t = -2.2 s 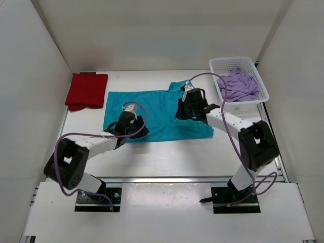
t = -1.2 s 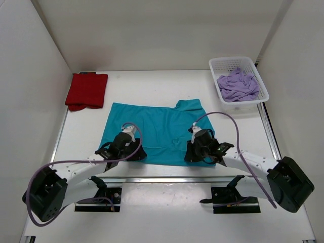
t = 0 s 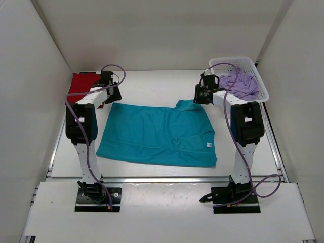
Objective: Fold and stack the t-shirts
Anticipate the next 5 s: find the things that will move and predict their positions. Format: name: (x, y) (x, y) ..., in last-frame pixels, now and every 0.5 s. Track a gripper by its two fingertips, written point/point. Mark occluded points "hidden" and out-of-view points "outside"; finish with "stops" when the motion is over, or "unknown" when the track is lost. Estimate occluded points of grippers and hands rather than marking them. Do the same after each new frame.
robot's left gripper: (112, 102)/(119, 100) (113, 105)/(116, 104) (115, 104)/(115, 104) (115, 105)/(115, 105) (115, 105)/(115, 105) (114, 103)/(114, 103) (115, 103)/(115, 103) (115, 103)/(115, 103) (115, 103)/(115, 103) (115, 106)/(115, 106) (109, 108)/(109, 108)
robot's right gripper: (194, 102)/(198, 102) (192, 103)/(196, 103) (194, 97)/(199, 98) (195, 98)/(198, 98) (197, 98)/(198, 98) (195, 98)/(200, 98) (195, 96)/(199, 96) (196, 99)/(200, 100) (196, 100)/(197, 100) (198, 106)/(199, 106) (204, 113)/(205, 113)

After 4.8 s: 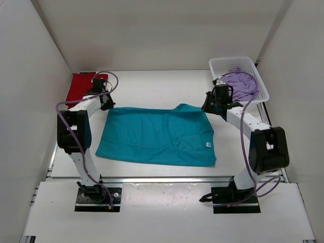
teal t-shirt: (158, 136) (158, 141) (157, 144) (156, 145) stops
robot's left gripper: (112, 107)/(112, 107) (105, 114)/(105, 114) (103, 123)/(103, 123) (99, 135)/(107, 128) (128, 127)/(135, 125) (130, 135)/(136, 133) (130, 136)/(137, 134) (131, 135)/(137, 133) (131, 132)/(137, 130) (131, 130)/(137, 128) (134, 133)/(140, 131)
robot's right gripper: (202, 108)/(203, 108) (207, 121)/(208, 121) (207, 139)/(208, 140) (202, 154)/(205, 155) (186, 152)/(187, 151) (177, 150)/(181, 148) (176, 152)/(180, 149) (179, 150)/(180, 150) (177, 154)/(178, 154) (177, 152)/(179, 151) (197, 161)/(199, 161)

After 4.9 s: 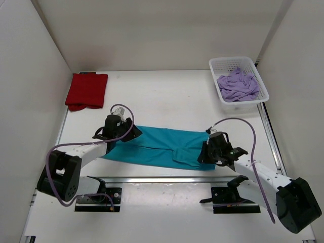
teal t-shirt: (157, 147) (157, 148) (152, 136) (150, 116) (150, 111) (151, 112) (158, 117) (164, 118) (164, 118) (165, 126) (167, 123)
robot's left gripper: (135, 134)/(141, 132) (127, 136)/(132, 132) (132, 124)/(139, 122) (131, 132)/(138, 129) (121, 132)/(129, 129) (118, 134)/(126, 131) (127, 139)/(135, 138) (138, 157)/(146, 157) (146, 156)/(146, 156) (145, 166)/(145, 166) (147, 126)/(147, 126)
robot's right gripper: (198, 159)/(199, 159) (197, 157)/(200, 157) (184, 129)/(185, 129) (167, 80)/(175, 81) (154, 139)/(157, 138) (141, 139)/(146, 139) (172, 143)/(174, 143) (184, 160)/(190, 160) (180, 160)/(183, 161) (182, 173)/(182, 173) (189, 129)/(190, 130)

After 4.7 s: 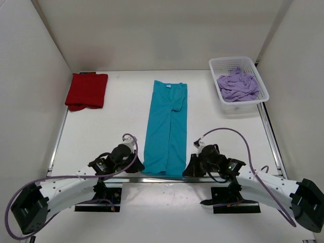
teal t-shirt: (166, 130) (167, 120) (169, 111) (168, 111) (168, 113) (167, 114) stops
robot's left gripper: (144, 167)/(144, 167) (149, 116)/(149, 116) (147, 112)/(151, 110) (151, 120)/(156, 119) (152, 134)/(156, 133) (153, 136)/(156, 135) (149, 138)/(153, 137) (145, 128)/(150, 127) (151, 115)/(154, 113) (144, 112)/(150, 109) (139, 140)/(147, 139)
robot's right gripper: (183, 174)/(184, 174) (189, 120)/(190, 121) (188, 111)/(190, 112) (181, 115)/(182, 115) (165, 120)/(166, 120) (164, 123)/(165, 122) (171, 102)/(172, 102) (177, 130)/(177, 130) (180, 139)/(181, 139) (180, 137)/(182, 137) (183, 143)/(189, 144)

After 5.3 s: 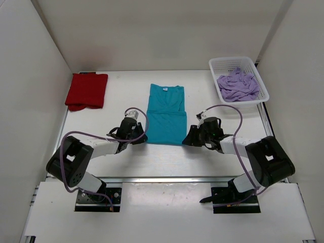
teal t-shirt: (166, 115) (166, 123) (166, 126) (164, 111) (162, 97) (160, 96) (159, 100) (163, 123) (167, 139) stops
robot's left gripper: (143, 138)/(147, 138) (146, 148)/(146, 148) (144, 139)/(144, 139) (150, 98)/(150, 98) (141, 91)/(144, 89) (144, 97)/(148, 95) (148, 109)/(152, 107) (129, 124)/(133, 121) (148, 119)/(155, 117) (149, 123)/(158, 122) (156, 121)/(160, 120)
robot's right gripper: (182, 142)/(186, 143) (184, 151)/(185, 151) (188, 142)/(189, 142) (188, 102)/(189, 102) (183, 80)/(187, 82) (177, 82)/(178, 82) (167, 103)/(167, 103) (170, 134)/(171, 133) (186, 136)/(191, 135) (183, 142)/(190, 143) (183, 136)/(187, 136)

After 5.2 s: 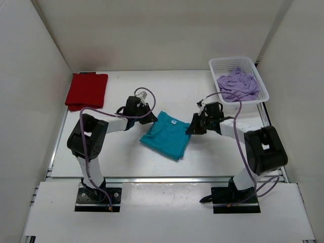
teal t-shirt: (167, 136) (171, 104) (164, 114) (165, 132) (166, 133) (165, 132) (165, 132) (165, 131) stops
robot's left gripper: (157, 119)/(157, 119) (154, 90)/(154, 90) (150, 115)/(150, 115) (128, 138)/(137, 136) (149, 130)/(154, 128) (143, 130)/(144, 129) (158, 131)/(160, 131) (147, 149)/(150, 148) (141, 147)/(146, 146) (141, 154)/(145, 154) (143, 155)/(143, 155)
robot's right gripper: (186, 132)/(187, 132) (179, 87)/(180, 87) (185, 127)/(186, 127) (191, 152)/(194, 152) (176, 124)/(177, 124) (179, 130)/(180, 130) (175, 125)/(175, 125) (177, 135)/(178, 135) (177, 130)/(179, 130) (183, 158)/(189, 158) (182, 159)/(184, 159)

